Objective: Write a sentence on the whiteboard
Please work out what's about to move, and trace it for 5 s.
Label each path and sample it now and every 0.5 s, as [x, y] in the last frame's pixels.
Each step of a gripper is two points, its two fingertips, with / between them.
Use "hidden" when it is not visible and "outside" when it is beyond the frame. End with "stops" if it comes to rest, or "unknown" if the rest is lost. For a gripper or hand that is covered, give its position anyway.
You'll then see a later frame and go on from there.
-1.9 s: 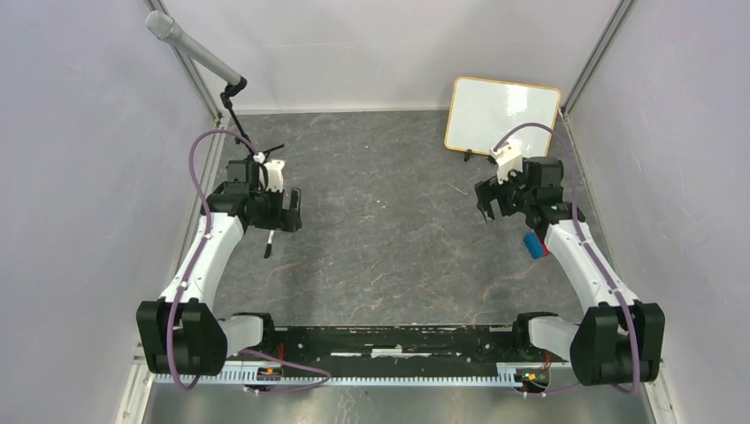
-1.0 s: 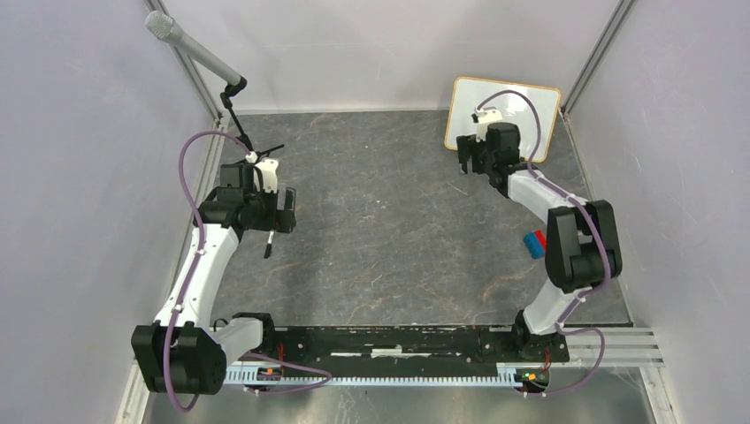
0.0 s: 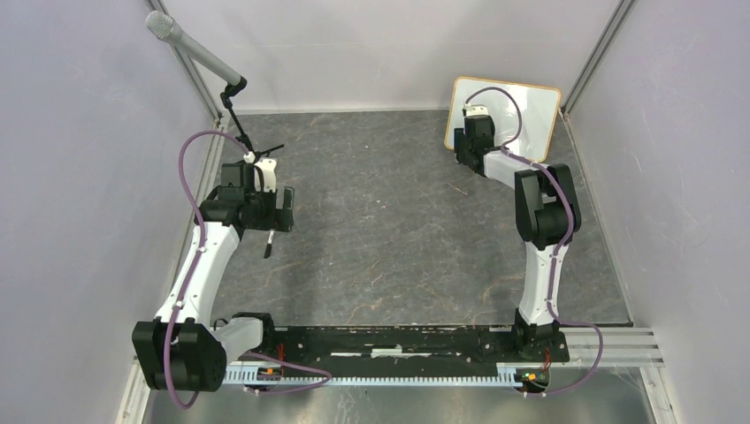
yellow-framed whiteboard: [502, 118] [502, 118] [492, 114] [488, 148] [449, 183] [427, 201] [418, 208] [411, 212] [411, 212] [410, 216] [400, 233]
robot's right gripper: [462, 154]/[478, 153] [467, 151]/[476, 151] [471, 153]/[471, 153] [472, 191]/[472, 191] [446, 232]/[446, 232] [421, 263]/[426, 259] [417, 272]/[428, 250] [461, 236]/[471, 221] [457, 226]/[467, 211] [460, 226]/[460, 226] [449, 248]/[449, 248]

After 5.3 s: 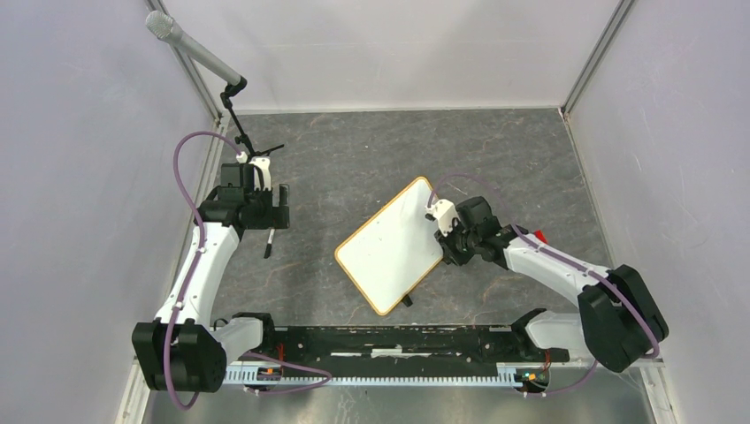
white marker pen: [271, 237] [271, 237] [271, 237] [269, 237] [264, 236] [268, 230] [299, 173] [343, 196] [358, 213] [362, 216] [366, 204]
black marker cap: [267, 251] [267, 251] [267, 251] [265, 250] [259, 249] [262, 243] [286, 193] [325, 212] [338, 226] [341, 229] [344, 216]
robot's left gripper: [253, 220]/[286, 219] [253, 218]/[286, 218] [250, 214]/[283, 222] [258, 231]/[280, 239] [261, 237]/[270, 240] [268, 234]/[268, 234] [296, 178]/[296, 178] [348, 207]/[348, 207] [357, 219]/[357, 219] [359, 220]/[359, 220] [345, 199]/[357, 227]
robot's right gripper: [444, 257]/[447, 254] [431, 279]/[440, 267] [428, 286]/[437, 262] [429, 263]/[437, 233] [430, 245]/[440, 215] [424, 229]/[436, 200] [406, 182]/[422, 155] [385, 192]/[392, 172] [377, 199]/[381, 186] [376, 204]/[376, 201] [387, 185]/[387, 185]

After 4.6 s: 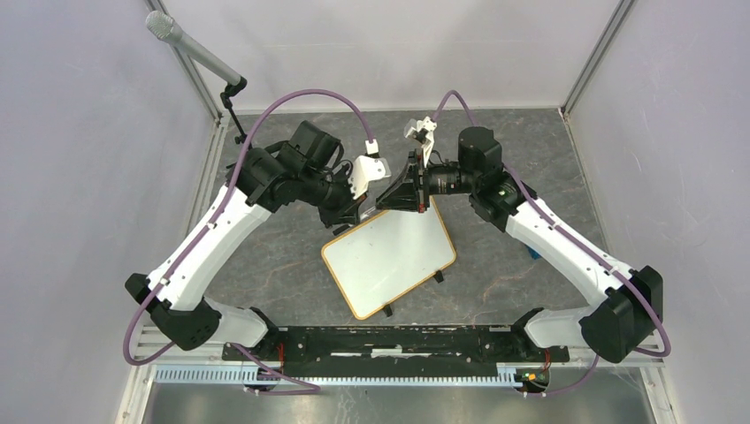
white marker pen: [362, 217] [368, 199] [368, 197] [370, 203] [374, 209] [376, 212] [378, 214] [380, 213] [406, 185] [436, 168] [442, 199]
black marker cap: [341, 230] [346, 210] [346, 204] [347, 210] [352, 216] [356, 218] [358, 219] [359, 218] [347, 217] [314, 213] [296, 231]
robot's left gripper: [360, 220]/[360, 221] [340, 200]/[351, 226] [341, 205]/[346, 216] [345, 215]/[345, 217] [354, 228]/[355, 230] [357, 228]/[358, 230] [358, 231]/[359, 233] [359, 232]/[359, 234] [349, 229]/[350, 231] [316, 212]/[317, 214] [295, 238]/[296, 239]
robot's right gripper: [376, 203]/[376, 203] [388, 184]/[388, 184] [389, 192]/[389, 192] [389, 204]/[390, 190] [382, 214]/[381, 200] [379, 219]/[378, 208] [377, 215]/[377, 208] [377, 213]/[377, 211] [401, 185]/[401, 183] [437, 164]/[438, 162] [441, 200]/[442, 197]

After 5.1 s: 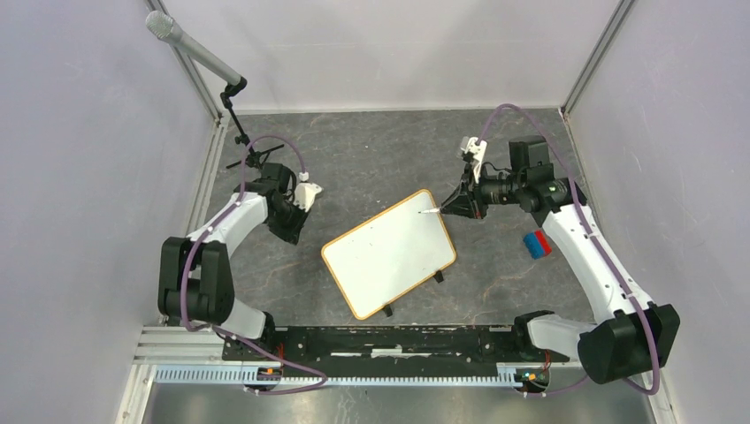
white marker pen: [443, 210] [441, 222] [431, 227] [419, 226] [411, 230] [414, 235] [413, 238] [413, 242] [407, 243] [383, 248] [372, 252]
robot's left gripper: [294, 240]/[296, 241] [292, 244]/[294, 245] [289, 246]/[298, 252] [289, 219]/[310, 233] [324, 228]/[334, 236] [357, 227]/[361, 231] [376, 227]/[376, 227] [359, 213]/[370, 226] [309, 211]/[331, 226] [323, 229]/[339, 240] [337, 238]/[342, 242]
robot's right gripper: [441, 208]/[442, 205] [438, 221]/[438, 219] [429, 226]/[430, 223] [413, 225]/[413, 223] [409, 227]/[409, 224] [413, 234]/[413, 232] [414, 238]/[414, 236] [414, 242]/[414, 239] [405, 240]/[405, 238] [380, 247]/[380, 244] [368, 252]/[368, 249]

